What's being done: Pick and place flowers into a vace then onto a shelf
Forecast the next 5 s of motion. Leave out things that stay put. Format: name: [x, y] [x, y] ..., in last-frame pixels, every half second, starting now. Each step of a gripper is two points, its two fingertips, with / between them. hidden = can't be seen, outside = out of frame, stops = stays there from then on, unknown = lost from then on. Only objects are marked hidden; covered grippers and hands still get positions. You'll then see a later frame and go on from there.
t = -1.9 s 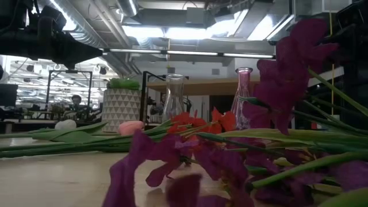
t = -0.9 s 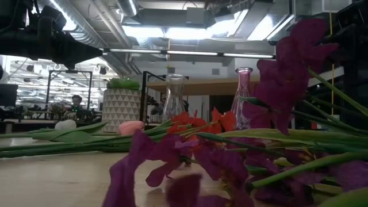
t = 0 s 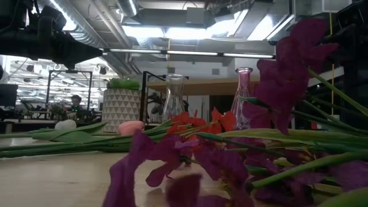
robot's left gripper: [102, 54]/[102, 54] [102, 54]/[102, 54] [102, 54]/[102, 54] [102, 53]/[102, 53] [104, 41]/[104, 41] [112, 52]/[112, 52] [104, 56]/[104, 56] [86, 56]/[86, 56] [51, 79]/[51, 79] [48, 84]/[48, 84] [58, 89]/[56, 89]
robot's right gripper: [306, 41]/[305, 42] [306, 41]/[305, 42] [306, 41]/[305, 42] [305, 28]/[304, 28] [282, 21]/[282, 21] [260, 18]/[260, 18] [259, 26]/[259, 26] [257, 20]/[257, 20] [255, 24]/[255, 24] [254, 28]/[253, 28] [253, 33]/[253, 33]

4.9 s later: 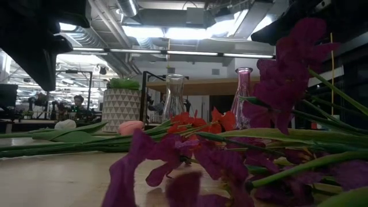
pink tulip: [81, 133] [81, 133] [81, 133] [81, 133] [81, 133] [81, 102] [81, 71] [86, 49] [88, 34] [92, 25] [130, 13]
robot's left gripper: [53, 90]/[51, 90] [68, 87]/[61, 87] [61, 95]/[51, 93] [46, 131]/[33, 138] [41, 140]/[32, 145] [22, 133]/[22, 133] [40, 80]/[40, 80] [47, 58]/[46, 58] [69, 45]/[69, 45] [103, 1]/[103, 1] outside
robot's right gripper: [253, 33]/[253, 33] [253, 34]/[253, 34] [253, 35]/[253, 35] [254, 35]/[253, 36] [254, 36]/[254, 36] [254, 36]/[253, 36] [255, 39]/[254, 39] [253, 43]/[253, 43] [252, 41]/[252, 41] [250, 34]/[250, 34] [242, 28]/[242, 29]

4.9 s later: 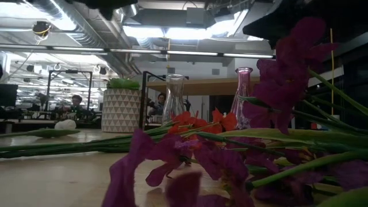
pink tulip: [125, 12] [149, 20] [168, 30] [174, 35] [179, 37] [181, 49] [177, 52] [175, 52] [176, 54] [185, 52] [186, 52]
robot's left gripper: outside outside outside [178, 10]/[178, 10] [184, 33]/[184, 33] [189, 48]/[189, 47] [177, 45]/[177, 45] [178, 53]/[178, 52] [177, 58]/[178, 56] [176, 62]/[178, 60] [167, 49]/[169, 46]
robot's right gripper: [243, 27]/[243, 27] [241, 29]/[241, 30] [241, 31]/[241, 31] [242, 33]/[242, 33] [243, 36]/[243, 36] stops

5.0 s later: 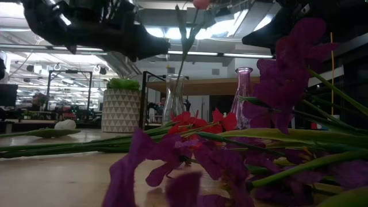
purple iris bunch: [267, 141] [267, 141] [267, 141] [267, 141] [267, 141] [267, 141] [267, 141] [267, 141] [267, 141] [267, 141] [279, 141]
robot's left gripper: [167, 49]/[169, 46] [138, 55]/[137, 55] [125, 49]/[125, 49] [118, 51]/[118, 50] [118, 51]/[118, 51] [118, 51]/[118, 51] stops
robot's right gripper: [243, 37]/[243, 38] [247, 43]/[247, 43] [252, 8]/[252, 8] [323, 29]/[323, 29] outside outside outside outside outside outside outside

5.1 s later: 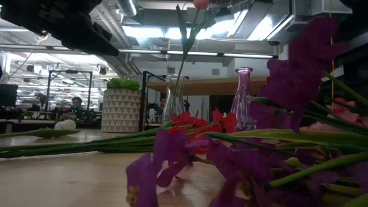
pink blossom sprig: [339, 125] [331, 89] [310, 28] hidden hidden [311, 12] [244, 33] [211, 36] [201, 33] [200, 32] [198, 33]
robot's left gripper: [117, 53]/[116, 53] [117, 53]/[117, 53] [117, 53]/[117, 52] [133, 27]/[130, 24] outside outside outside outside outside outside outside

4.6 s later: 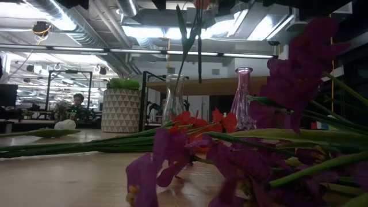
pink blossom sprig: [200, 32] [198, 33] [197, 33] [196, 33] [195, 33] [190, 32] [165, 28] [158, 28] [164, 28] [168, 33] [169, 43]

